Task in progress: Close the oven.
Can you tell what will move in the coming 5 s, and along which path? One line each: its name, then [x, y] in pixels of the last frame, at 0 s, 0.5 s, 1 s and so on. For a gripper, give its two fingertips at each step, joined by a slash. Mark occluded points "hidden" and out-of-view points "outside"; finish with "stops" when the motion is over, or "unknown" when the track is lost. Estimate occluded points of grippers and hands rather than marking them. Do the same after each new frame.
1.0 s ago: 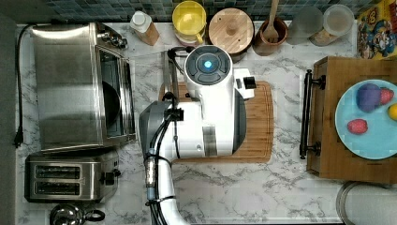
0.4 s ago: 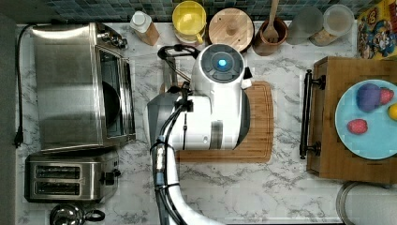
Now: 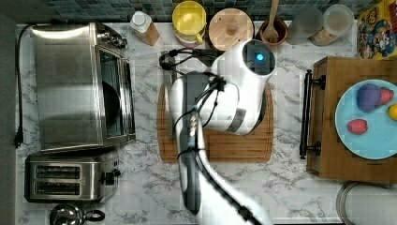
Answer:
glass toaster oven door: [153, 96] [153, 96] [153, 96] [153, 96] [153, 96] [153, 96] [153, 96] [153, 96] [152, 96] [146, 95] [135, 94]
gripper: [201, 90]/[196, 89] [204, 93]/[200, 93] [202, 92]/[199, 91] [199, 84]/[196, 84] [187, 89]/[184, 89] [182, 91]/[178, 91] [180, 93]/[176, 93] [179, 93]/[175, 93] [175, 92]/[171, 92] [162, 87]/[157, 88] [140, 82]/[134, 83]

